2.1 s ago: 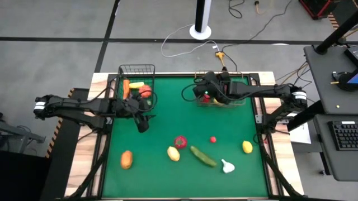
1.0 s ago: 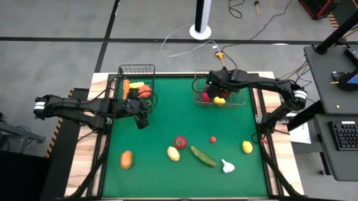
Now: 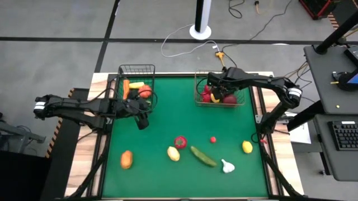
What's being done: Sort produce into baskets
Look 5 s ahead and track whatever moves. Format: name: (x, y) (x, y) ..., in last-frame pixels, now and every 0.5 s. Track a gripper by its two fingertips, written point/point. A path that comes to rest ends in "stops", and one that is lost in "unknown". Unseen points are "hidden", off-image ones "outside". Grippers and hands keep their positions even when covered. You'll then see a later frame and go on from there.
robot's left gripper: (150, 105)/(153, 111) (152, 112)/(154, 118) (155, 117)/(156, 123) stops
robot's right gripper: (224, 93)/(235, 88) (210, 94)/(221, 88) (202, 117)/(212, 107) (203, 134)/(213, 124) (208, 145)/(217, 136) (210, 146)/(219, 137) (210, 145)/(218, 137) (211, 144)/(216, 138) (211, 142)/(213, 139) (201, 131)/(203, 128) (198, 96)/(201, 94)

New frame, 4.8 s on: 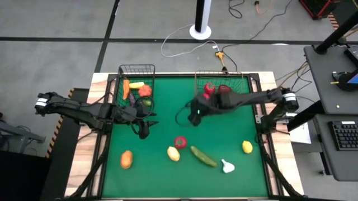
robot's left gripper: (157, 116)/(158, 122) (157, 116)/(158, 123) (157, 116)/(158, 123) (157, 116)/(159, 122) (162, 118)/(163, 125) (171, 126)/(171, 134) (169, 133)/(168, 140) (165, 146)/(162, 153) (172, 151)/(167, 160) (176, 152)/(170, 161) (177, 155)/(172, 163)
robot's right gripper: (195, 110)/(198, 107) (212, 90)/(215, 88) (212, 92)/(215, 90) (210, 90)/(217, 86) (202, 103)/(208, 97) (198, 124)/(203, 116) (198, 128)/(203, 120) (196, 127)/(201, 118) (196, 121)/(200, 113) stops

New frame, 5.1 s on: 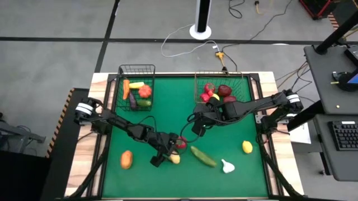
pale yellow oval fruit: (173, 157) (171, 155) (168, 149) (163, 139) (164, 137) (166, 137) (167, 137) (173, 127) (178, 116) (192, 103) (211, 90)
robot's left gripper: (177, 155)/(172, 163) (175, 154)/(169, 162) (172, 145)/(168, 154) (165, 133)/(162, 143) (166, 131)/(164, 141) (167, 130)/(165, 140) (170, 130)/(167, 140) (170, 130)/(167, 139) (166, 129)/(163, 141) (157, 125)/(157, 135) (159, 125)/(159, 135)
robot's right gripper: (195, 119)/(200, 111) (195, 119)/(199, 111) (182, 129)/(183, 118) (174, 142)/(173, 132) (171, 143)/(171, 132) (170, 144)/(169, 130) (170, 142)/(169, 130) (170, 141)/(169, 132) (174, 136)/(174, 126) (198, 90)/(205, 84) (211, 85)/(221, 80)

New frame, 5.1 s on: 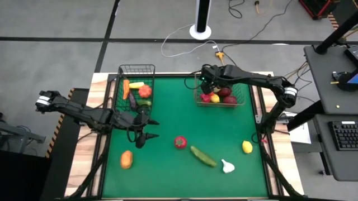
long green cucumber: (203, 157) (203, 157) (203, 157) (203, 157) (203, 157) (202, 156) (202, 156) (194, 153) (184, 151) (177, 152) (170, 154)
robot's left gripper: (159, 125)/(159, 135) (160, 127)/(161, 137) (167, 131)/(167, 142) (164, 141)/(163, 152) (159, 147)/(157, 158) (159, 147)/(156, 157) (160, 145)/(158, 156) (160, 152)/(156, 162) (165, 157)/(160, 168) (168, 150)/(164, 162) (167, 152)/(165, 159)
robot's right gripper: (211, 85)/(221, 80) (200, 91)/(210, 84) (189, 101)/(198, 91) (186, 124)/(191, 113) (200, 150)/(206, 140) (204, 165)/(210, 154) (204, 167)/(208, 157) (204, 164)/(206, 158) (181, 156)/(182, 149) (168, 160)/(168, 152) (166, 158)/(166, 149)

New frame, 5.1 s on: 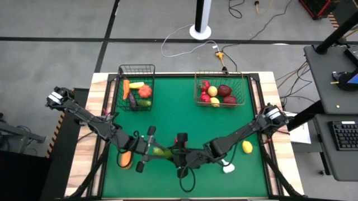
long green cucumber: (168, 154) (165, 139) (145, 112) hidden hidden hidden (135, 94) stops
white garlic bulb: (228, 166) (228, 166) (228, 166) (228, 166) (228, 166) (228, 166) (228, 166) hidden hidden hidden (178, 147)
robot's left gripper: (167, 152)/(166, 157) (164, 137)/(163, 142) (154, 109)/(156, 114) (136, 83)/(139, 86) (134, 81)/(140, 87) (141, 92)/(147, 100) (151, 111)/(153, 121) (151, 112)/(153, 122) (153, 114)/(155, 124) (156, 116)/(158, 125) (159, 127)/(159, 137)
robot's right gripper: (166, 157)/(166, 149) (166, 146)/(168, 136) (167, 136)/(171, 121) (168, 135)/(173, 121) (169, 136)/(174, 122) (181, 142)/(187, 130) (211, 160)/(220, 151) (223, 173)/(233, 165) (222, 173)/(231, 166) (222, 170)/(228, 165) (189, 157)/(193, 149)

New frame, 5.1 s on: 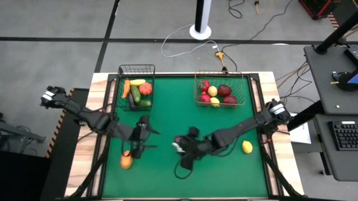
white garlic bulb: (178, 147) (164, 137) (163, 139) (163, 135) (162, 133) (162, 131) (157, 120) (149, 108) hidden hidden hidden
robot's left gripper: (160, 134)/(158, 145) (161, 133)/(160, 144) (164, 134)/(164, 141) (164, 135)/(164, 137) (163, 129)/(163, 133) (162, 130)/(163, 131) (160, 122)/(160, 122) (142, 95)/(142, 95) (131, 91)/(131, 91) (131, 88)/(134, 90) (145, 103)/(147, 106)
robot's right gripper: (178, 153)/(181, 145) (159, 143)/(159, 133) (159, 143)/(159, 133) (159, 141)/(158, 131) (158, 137)/(157, 127) (158, 136)/(157, 126) (157, 131)/(157, 117) (159, 121)/(161, 106) (165, 115)/(168, 101) (169, 116)/(173, 102) (181, 135)/(183, 122)

